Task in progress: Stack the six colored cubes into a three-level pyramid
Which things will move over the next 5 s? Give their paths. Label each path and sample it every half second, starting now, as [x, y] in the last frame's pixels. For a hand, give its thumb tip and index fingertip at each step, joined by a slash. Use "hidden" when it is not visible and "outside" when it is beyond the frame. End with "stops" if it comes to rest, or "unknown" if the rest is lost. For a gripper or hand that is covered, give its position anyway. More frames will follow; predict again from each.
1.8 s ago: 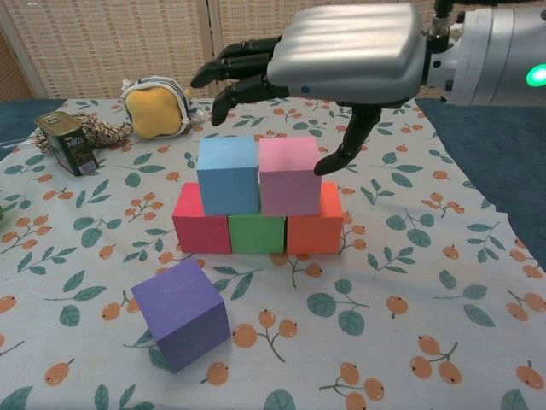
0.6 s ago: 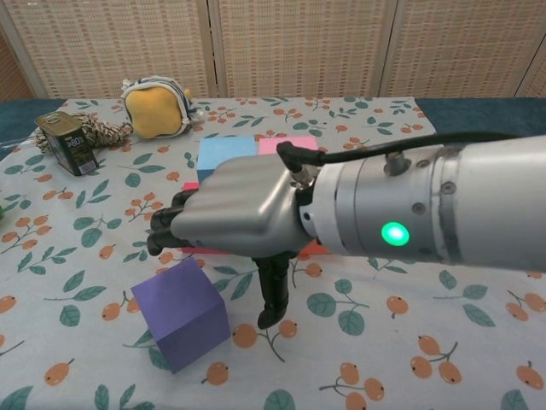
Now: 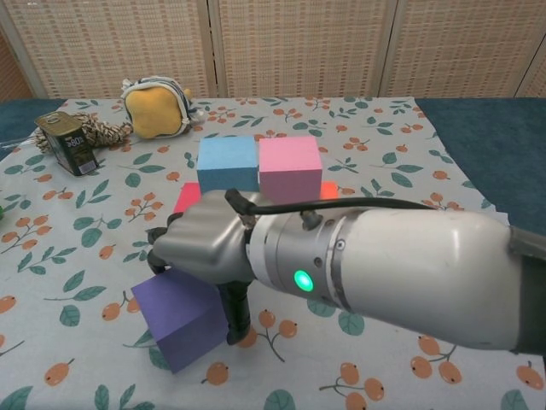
purple cube: [182, 313] [165, 313] [122, 216] [144, 87] [203, 117] [226, 129] stops
five-fingered robot hand: [232, 341]/[160, 272] [207, 325]/[147, 272] [181, 225]/[90, 173] [201, 100]/[111, 38] [258, 74]/[162, 35] [282, 42]/[186, 13] [281, 52]/[190, 0] [269, 71]/[188, 0] [213, 118]/[181, 52] [234, 133]/[210, 73] [247, 144]/[232, 91]

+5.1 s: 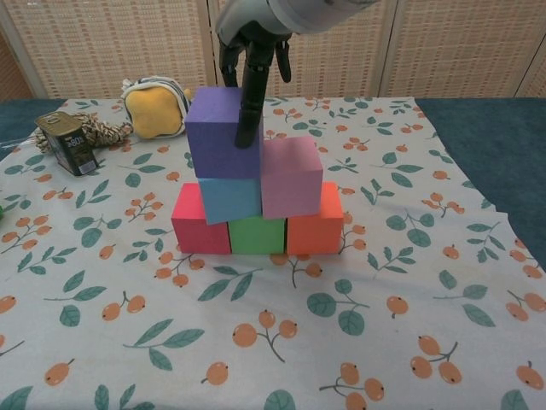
purple cube: [224, 132] [233, 120] [249, 91] [261, 111] [270, 127] [265, 118] [265, 118] [267, 119] [258, 108] [259, 117] [260, 125]
five-fingered robot hand: [243, 143]/[232, 91] [257, 130]/[228, 79] [273, 101]/[246, 49] [286, 120]/[255, 71] [293, 135]/[264, 86] [281, 107]/[246, 66] [279, 105]/[239, 57] [282, 114]/[248, 76] [271, 105]/[242, 70] [274, 113]/[241, 78] [276, 121]/[244, 86]

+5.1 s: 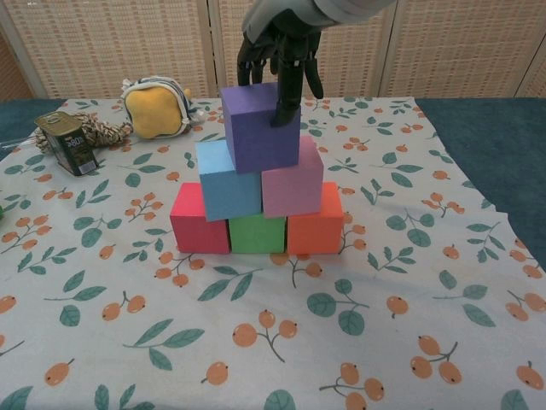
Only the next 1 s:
five-fingered robot hand: [276, 123]/[244, 88] [276, 102]/[231, 53] [346, 67]/[294, 0]

